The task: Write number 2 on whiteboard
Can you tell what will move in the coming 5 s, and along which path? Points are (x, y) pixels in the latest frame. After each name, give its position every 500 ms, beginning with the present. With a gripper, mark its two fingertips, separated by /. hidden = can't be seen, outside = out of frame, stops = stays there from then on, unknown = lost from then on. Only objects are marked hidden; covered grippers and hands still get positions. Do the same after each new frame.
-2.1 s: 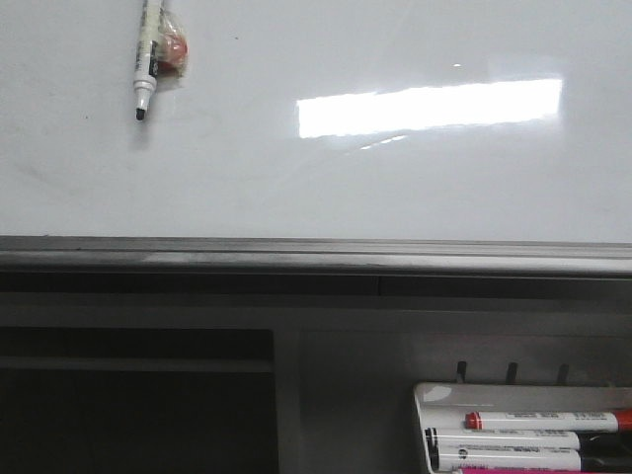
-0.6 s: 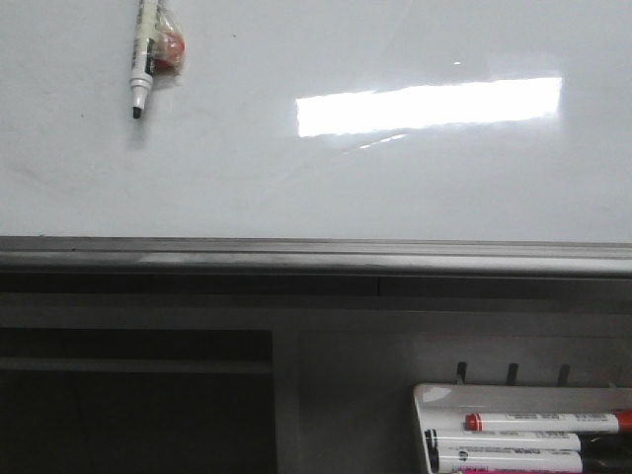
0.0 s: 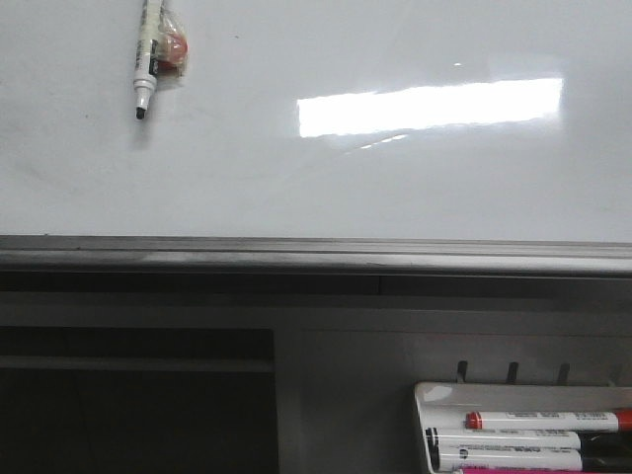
black marker with taped red magnet: (154, 51) (154, 51) (148, 42) (126, 5) hidden hidden hidden hidden hidden (274, 6) (447, 6)
black robot gripper: outside outside (168, 74)/(130, 84) (143, 24)/(111, 27) outside outside outside outside outside outside outside

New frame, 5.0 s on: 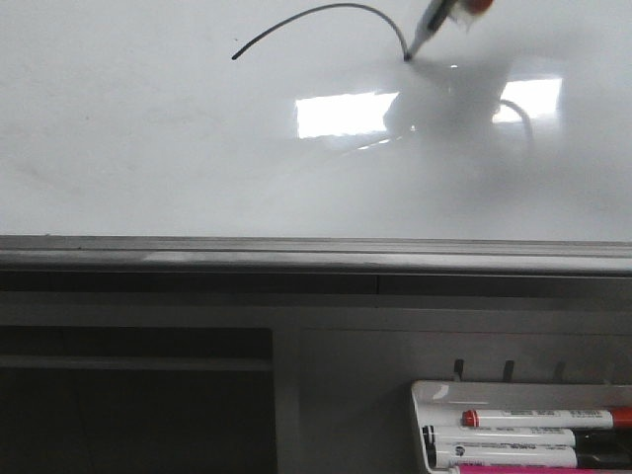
black marker with taped red magnet: (447, 6) (336, 143) (524, 72) (622, 35) hidden hidden hidden hidden hidden (162, 31) (165, 36)
black robot gripper: outside (326, 113)/(355, 107) (497, 44)/(523, 41) outside outside outside outside outside outside (178, 39)/(138, 44) (181, 46)/(141, 51)

